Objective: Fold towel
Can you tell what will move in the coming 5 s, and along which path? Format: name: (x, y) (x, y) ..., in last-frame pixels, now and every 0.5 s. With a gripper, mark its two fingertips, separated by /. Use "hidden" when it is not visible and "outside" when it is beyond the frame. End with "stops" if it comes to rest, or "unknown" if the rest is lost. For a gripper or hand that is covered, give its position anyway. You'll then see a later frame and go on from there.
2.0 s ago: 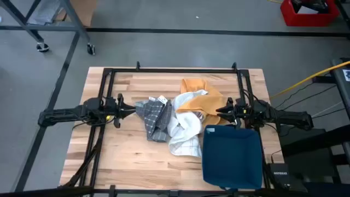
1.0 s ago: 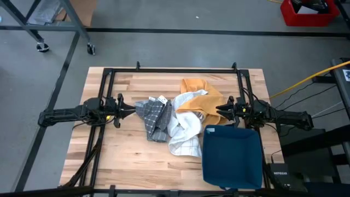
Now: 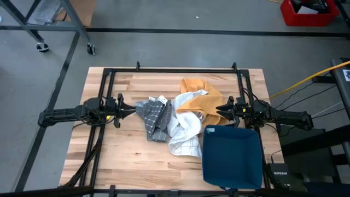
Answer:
robot's left gripper: (136, 109)/(136, 112) (136, 109)/(136, 112) (136, 106)/(136, 109) (138, 101)/(138, 103) (154, 106)/(154, 108) (162, 104)/(162, 107) (157, 109)/(158, 112) (155, 116)/(157, 119) (154, 121)/(157, 125) (156, 125)/(156, 125) (154, 120)/(154, 120)

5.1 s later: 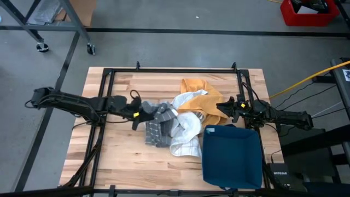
gray checkered towel: (158, 120) (157, 114) (156, 113) (157, 112) (157, 112) (157, 112) (157, 111) (156, 110) (160, 106) (163, 104) (164, 106)
robot's left gripper: (154, 118)/(154, 118) (155, 110)/(155, 110) (153, 103)/(153, 103) (153, 103)/(153, 103) (153, 103)/(153, 103) (152, 102)/(152, 102) (152, 102)/(152, 102) (152, 102)/(152, 102) (145, 88)/(145, 88) (143, 80)/(144, 83) (150, 79)/(151, 85)
robot's right gripper: (216, 107)/(216, 105) (217, 104)/(217, 100) (200, 105)/(200, 100) (184, 111)/(183, 106) (181, 113)/(181, 108) (175, 110)/(175, 105) (172, 110)/(172, 107) (174, 102)/(174, 102) (181, 89)/(181, 89) (184, 69)/(184, 69) (179, 76)/(179, 76)

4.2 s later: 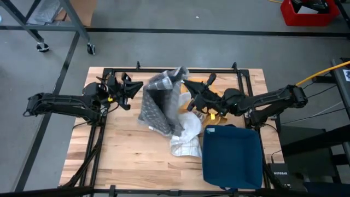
gray checkered towel: (162, 103) (164, 105) (165, 107) (166, 108) (166, 108) (166, 108) (166, 107) (168, 103) (169, 93) (166, 85) (169, 81)
robot's left gripper: (143, 83)/(143, 84) (144, 81)/(144, 83) (152, 81)/(155, 87) (148, 92)/(150, 98) (147, 98)/(148, 104) (153, 97)/(153, 103) (150, 94)/(150, 94) (145, 82)/(145, 82) (133, 68)/(133, 68) (128, 62)/(128, 62) (129, 64)/(129, 64)
robot's right gripper: (183, 81)/(183, 80) (183, 69)/(183, 69) (180, 76)/(180, 76) (180, 76)/(180, 76) (180, 76)/(180, 76) (180, 76)/(180, 76) (180, 75)/(180, 75) (187, 60)/(187, 60) (193, 50)/(193, 50) (192, 30)/(192, 29) (203, 17)/(203, 17)

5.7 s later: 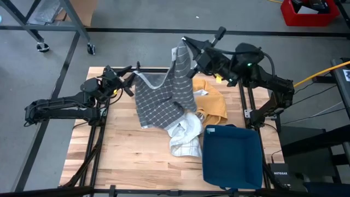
gray checkered towel: (166, 92) (168, 90) (173, 85) (173, 88) (173, 89) (173, 90) (174, 91) (174, 91) (173, 89) (165, 75) (154, 73)
robot's left gripper: (132, 67)/(137, 72) (131, 66)/(137, 71) (133, 73)/(138, 77) (132, 81)/(136, 86) (135, 91)/(139, 96) (141, 96)/(144, 101) (144, 95)/(147, 100) (149, 93)/(152, 97) (150, 90)/(150, 90) (128, 61)/(128, 61) (108, 55)/(108, 55)
robot's right gripper: (184, 37)/(184, 37) (191, 31)/(191, 31) (201, 22)/(201, 22) (199, 25)/(199, 25) (199, 25)/(199, 25) (199, 25)/(199, 25) (195, 28)/(195, 28) (195, 28)/(195, 28) (195, 28)/(195, 28) (194, 20)/(194, 20) (192, 30)/(192, 30)

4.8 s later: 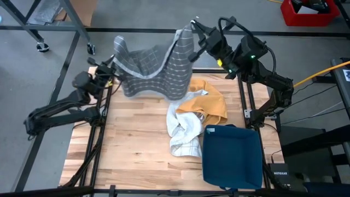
gray checkered towel: (157, 67) (150, 82) (143, 98) (148, 102) (150, 95) (147, 85) (147, 86) (161, 107) stops
robot's left gripper: (117, 55)/(117, 55) (103, 59)/(103, 59) (119, 73)/(119, 73) (136, 70)/(136, 70) (132, 56)/(136, 61) (120, 47)/(127, 53) (119, 56)/(126, 61) (123, 87)/(126, 94) (132, 97)/(134, 101) (141, 118)/(141, 123) (152, 136)/(151, 142)
robot's right gripper: (192, 21)/(192, 21) (182, 55)/(182, 54) (171, 85)/(171, 85) (171, 97)/(171, 97) (171, 88)/(171, 88) (173, 70)/(173, 70) (173, 68)/(173, 68) (173, 68)/(173, 68) (169, 59)/(169, 59) (167, 57)/(167, 57) (168, 54)/(168, 53)

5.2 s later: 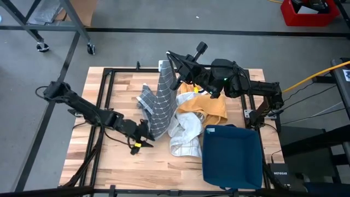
gray checkered towel: (159, 105) (159, 102) (158, 98) (150, 91) (147, 91) stops
robot's left gripper: (155, 142)/(153, 147) (158, 137)/(158, 140) (148, 113)/(149, 114) (136, 86)/(136, 86) (131, 79)/(131, 79) (131, 81)/(131, 82) (138, 100)/(140, 104) (141, 107)/(143, 113) (145, 110)/(147, 116) (146, 108)/(148, 114) (145, 105)/(147, 110)
robot's right gripper: (168, 52)/(168, 52) (168, 52)/(168, 52) (169, 52)/(169, 52) (164, 62)/(164, 62) (163, 79)/(163, 79) (161, 79)/(161, 79) (160, 78)/(160, 78) stops

